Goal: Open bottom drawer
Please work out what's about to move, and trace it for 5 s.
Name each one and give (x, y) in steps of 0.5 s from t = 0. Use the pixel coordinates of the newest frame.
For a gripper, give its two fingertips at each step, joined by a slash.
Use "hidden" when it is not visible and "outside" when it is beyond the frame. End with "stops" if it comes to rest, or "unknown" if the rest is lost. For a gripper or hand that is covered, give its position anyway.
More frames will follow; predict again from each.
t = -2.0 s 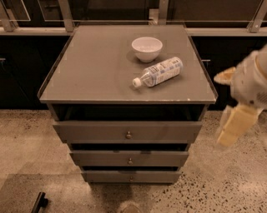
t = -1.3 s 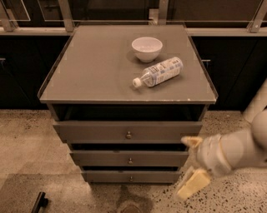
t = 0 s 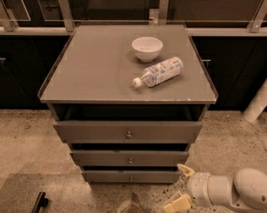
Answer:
robot gripper with yellow fingers: (178, 165)/(164, 211) (172, 168)/(159, 207) (166, 171)/(154, 203) (160, 175)/(151, 198) (156, 179)/(152, 190) (154, 180)/(154, 182) (156, 176)/(156, 178) (158, 174)/(158, 177) (159, 175)/(158, 178) (159, 173)/(158, 175) (159, 170)/(158, 173)

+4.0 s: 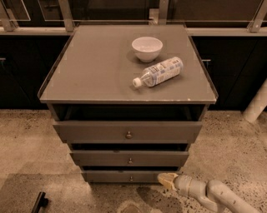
gray drawer with brass knob: (131, 175) (131, 175) (131, 175) (131, 175) (131, 175) (131, 175) (131, 176) (131, 177) (131, 179) (131, 180) (131, 182)
robot gripper with yellow fingers: (159, 175)/(158, 178) (159, 173)/(158, 175) (159, 170)/(158, 173) (158, 168)/(157, 170) (156, 166)/(155, 168) (154, 166)/(153, 168) (153, 166)/(152, 168) (152, 168)/(152, 170) (153, 171)/(153, 173) (154, 174)/(153, 176) (155, 176)/(154, 178)

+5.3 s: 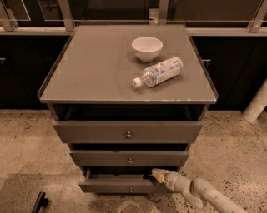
gray drawer with brass knob: (131, 182) (131, 182) (131, 182) (131, 182) (131, 182) (131, 183) (131, 183) (131, 185) (131, 188) stops
robot gripper with yellow fingers: (153, 169)/(152, 172) (152, 171)/(151, 173) (150, 173)/(149, 175) (148, 175)/(147, 177) (148, 177)/(147, 179) (148, 178)/(147, 180) (149, 179)/(148, 181) (152, 182)/(152, 185) (160, 190)/(160, 193) (157, 189)/(157, 191) (154, 183)/(153, 185)

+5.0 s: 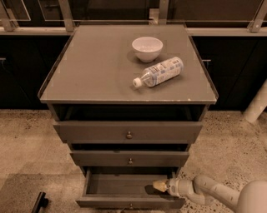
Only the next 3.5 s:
robot gripper with yellow fingers: (154, 183)/(153, 185) (151, 180)/(151, 182) (152, 185)/(152, 187) (154, 191)/(154, 193) (156, 196)/(156, 198) (159, 193)/(158, 195) (159, 178)/(158, 181) (157, 176)/(156, 178)

